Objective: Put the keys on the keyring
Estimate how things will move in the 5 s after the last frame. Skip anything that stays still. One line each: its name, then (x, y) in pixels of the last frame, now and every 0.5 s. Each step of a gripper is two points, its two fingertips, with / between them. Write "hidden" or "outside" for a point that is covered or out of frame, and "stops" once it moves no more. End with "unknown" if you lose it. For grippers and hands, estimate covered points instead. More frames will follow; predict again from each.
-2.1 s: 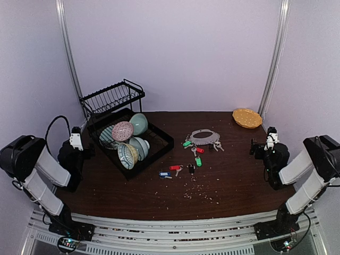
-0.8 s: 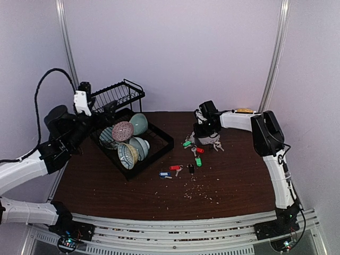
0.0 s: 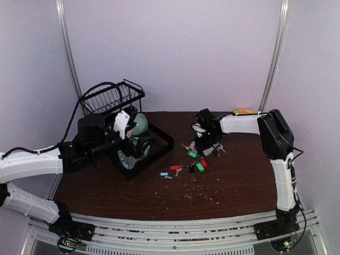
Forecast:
gray perforated keyring plate: (205, 147) (204, 169) stops
black key with small ring: (191, 169) (190, 179) (190, 181) (189, 181) (188, 181) (184, 180) (177, 178) (170, 175) stops
green-tagged key A: (192, 154) (207, 183) stops
green-tagged key B: (200, 166) (214, 192) stops
red-tagged key A: (203, 163) (220, 185) stops
robot's left gripper: (136, 125)/(153, 140) (139, 128)/(155, 145) (139, 132)/(155, 149) (138, 137)/(154, 154) (138, 137)/(153, 155) (136, 139)/(152, 156) (136, 138)/(148, 159) (157, 159)/(157, 170) (167, 170)/(167, 174) (166, 166)/(167, 172) (169, 170)/(169, 170)
robot's right gripper: (200, 149)/(200, 149) (204, 175)/(204, 175) (194, 168)/(199, 167) (192, 174)/(194, 174) (190, 176)/(193, 175) (190, 174)/(190, 174) (178, 163)/(178, 163) (169, 168)/(169, 168) (170, 169)/(170, 169) (169, 166)/(169, 166) (169, 166)/(169, 166)

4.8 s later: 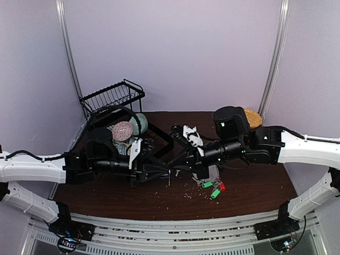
black key with small ring: (169, 177) (173, 173) (173, 174) (174, 173) (174, 174) (174, 175) (174, 176) (177, 175) (177, 174) (177, 172) (176, 171)
robot's left gripper: (167, 166)/(167, 171) (169, 168)/(169, 168) (166, 170)/(166, 170) (166, 168)/(166, 169) (168, 170)/(168, 170) (168, 171)/(168, 171) (168, 171)/(168, 171) (166, 164)/(167, 175) (170, 161)/(172, 168) (174, 164)/(174, 170) (174, 166)/(175, 166)
robot's right gripper: (169, 166)/(169, 166) (170, 168)/(171, 163) (181, 166)/(180, 157) (178, 169)/(177, 163) (171, 171)/(170, 164) (169, 167)/(169, 163) (169, 169)/(169, 167) (174, 170)/(174, 170) (178, 167)/(178, 167) (178, 168)/(178, 168) (179, 167)/(179, 164)

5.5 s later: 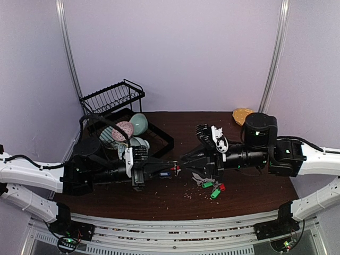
black key with small ring: (176, 169) (176, 170) (174, 173) (171, 181) (182, 188) (187, 178) (189, 173) (191, 175) stops
robot's left gripper: (173, 164)/(173, 164) (173, 166)/(173, 166) (173, 166)/(173, 166) (167, 175)/(167, 176) (179, 182)/(179, 182) (187, 177)/(187, 178) (186, 168)/(186, 169) (188, 169)/(188, 170) (188, 169)/(188, 170) (189, 170)/(189, 170) (190, 172)/(190, 172)
robot's right gripper: (180, 167)/(180, 159) (177, 165)/(177, 165) (182, 167)/(181, 160) (216, 163)/(213, 149) (216, 170)/(213, 155) (215, 183)/(209, 166) (211, 172)/(207, 160) (203, 166)/(198, 155) (198, 167)/(195, 160) (196, 165)/(196, 165) (195, 165)/(195, 165)

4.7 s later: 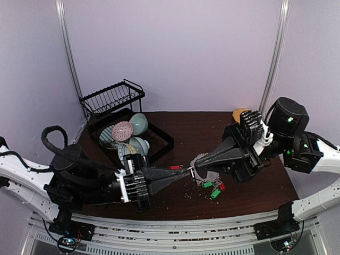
gray perforated keyring plate: (205, 168) (205, 168) (205, 168) (205, 168) (205, 168) (205, 168) (205, 168) (203, 167) (194, 169) (184, 172) (178, 174)
black key with small ring: (193, 175) (193, 173) (192, 171) (192, 172) (197, 165) (213, 139) (221, 162) (220, 168) (211, 173) (201, 177) (195, 176)
green-tagged key A: (207, 184) (207, 184) (207, 184) (207, 184) (207, 184) (207, 184) (207, 184) (209, 182) (202, 186) (193, 191) (188, 194)
red-tagged key A: (221, 186) (221, 186) (221, 186) (221, 186) (221, 186) (221, 186) (221, 186) (221, 186) (214, 188) (203, 191) (198, 193)
red-tagged key B: (176, 169) (176, 169) hidden hidden hidden (176, 169) hidden (176, 169) (173, 169) (169, 169) (167, 169)
silver key with pale yellow tag: hidden hidden hidden hidden hidden (214, 155) (214, 155) (212, 156) (205, 156) (197, 158) (193, 159)
robot's left gripper: (189, 170)/(190, 171) (190, 171)/(190, 171) (188, 165)/(188, 166) (188, 165)/(188, 166) (186, 159)/(190, 173) (166, 125)/(179, 137) (174, 162)/(186, 169) (174, 160)/(186, 165) (167, 159)/(178, 164) (157, 172)/(168, 178) (156, 172)/(167, 177)
robot's right gripper: (196, 165)/(196, 165) (195, 165)/(195, 164) (196, 172)/(193, 163) (194, 168)/(193, 165) (195, 161)/(195, 161) (214, 135)/(214, 135) (228, 157)/(228, 157) (221, 165)/(221, 165) (202, 171)/(202, 171) (192, 185)/(192, 185) (206, 169)/(206, 169)

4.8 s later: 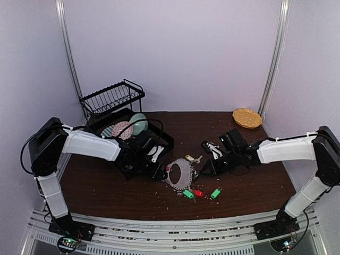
gray perforated keyring plate: (178, 174) (177, 175) (174, 177) (166, 183) stops
black key with small ring: (195, 177) (194, 175) (192, 176) (185, 181) (194, 179) (198, 178) (197, 178) (197, 178) (193, 173) (190, 168) (189, 164)
green-tagged key A: (188, 194) (188, 194) (184, 195) (171, 203) stops
red-tagged key A: (198, 193) (198, 193) (194, 194) (181, 198) stops
red-tagged key B: (167, 169) hidden hidden (166, 176) stops
blue-tagged key: hidden (158, 177) (156, 179) (153, 184) hidden hidden hidden hidden (152, 184) stops
silver key with pale yellow tag: (193, 159) (191, 159) (189, 161) (184, 171) stops
robot's left gripper: (156, 173)/(166, 177) (162, 172)/(172, 176) (163, 172)/(172, 176) (167, 181)/(174, 188) (160, 181)/(171, 192) (156, 184)/(168, 194) (149, 180)/(162, 190) (148, 179)/(161, 188) (149, 177)/(162, 187) (169, 162)/(174, 173) (179, 157)/(181, 168)
robot's right gripper: (201, 173)/(201, 173) (198, 169)/(198, 169) (190, 171)/(190, 171) (181, 182)/(181, 182) (190, 175)/(190, 175) (197, 172)/(197, 172) (191, 175)/(195, 172) (195, 179)/(196, 178) (197, 171)/(197, 171) (194, 162)/(194, 162) (192, 158)/(192, 158)

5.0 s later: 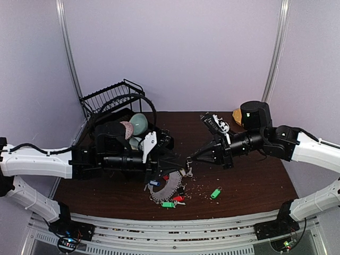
black key with small ring: (189, 164) (188, 164) (186, 164) (185, 164) (182, 154) (183, 153) (184, 155) (185, 157) (185, 156) (190, 159) (194, 163)
robot's left gripper: (179, 157)/(181, 168) (186, 158)/(187, 162) (186, 161)/(186, 162) (184, 161)/(184, 161) (179, 151)/(179, 151) (181, 149)/(181, 150) (182, 151)/(182, 152) (182, 153)/(182, 153) (182, 154)/(182, 154) (181, 149)/(184, 161) (163, 159)/(173, 170)
robot's right gripper: (192, 158)/(192, 158) (191, 159)/(191, 159) (191, 159)/(191, 159) (196, 159)/(195, 154) (195, 154)/(193, 148) (187, 154)/(186, 150) (189, 152)/(189, 147) (189, 155)/(188, 150) (187, 153)/(187, 153) (191, 154)/(191, 154) (198, 158)/(198, 158)

